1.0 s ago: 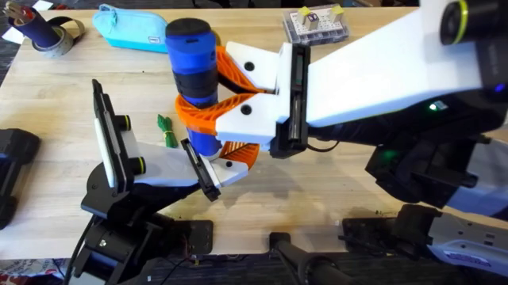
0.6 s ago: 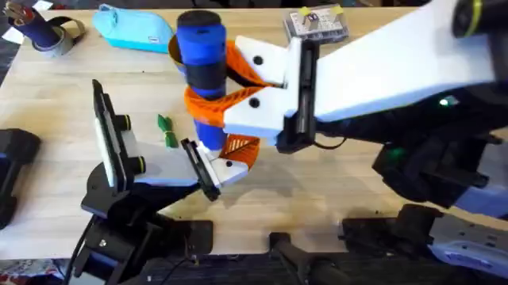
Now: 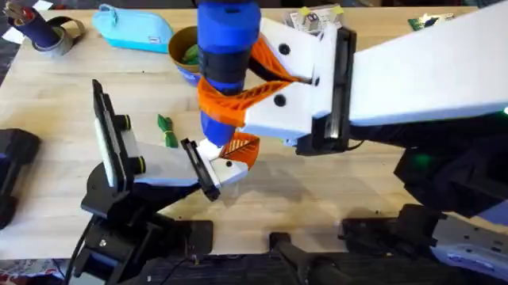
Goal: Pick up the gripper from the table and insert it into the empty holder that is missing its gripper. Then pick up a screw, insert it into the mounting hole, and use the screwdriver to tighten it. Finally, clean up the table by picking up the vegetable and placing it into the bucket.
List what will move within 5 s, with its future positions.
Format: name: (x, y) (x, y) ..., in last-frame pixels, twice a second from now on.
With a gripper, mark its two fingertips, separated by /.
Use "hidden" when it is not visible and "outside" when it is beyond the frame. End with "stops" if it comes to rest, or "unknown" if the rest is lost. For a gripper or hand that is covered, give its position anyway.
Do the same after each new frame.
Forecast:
blue electric screwdriver: (223, 73) (214, 82) (214, 82) (215, 76) (213, 75) (213, 75) (213, 75) (213, 74) (214, 72) (218, 69) (218, 68)

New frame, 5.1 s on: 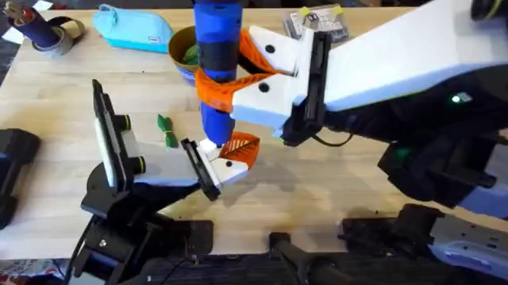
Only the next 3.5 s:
blue electric screwdriver: (217, 68) (218, 69) (223, 62) (228, 54) (233, 46) (313, 57) (343, 100) (339, 106)
robot's right gripper: (197, 62)/(198, 61) (198, 66)/(198, 65) (198, 67)/(199, 66) (198, 57)/(199, 55) (213, 38)/(213, 36) (304, 45)/(304, 44) (331, 88)/(332, 87) (319, 112)/(330, 90)

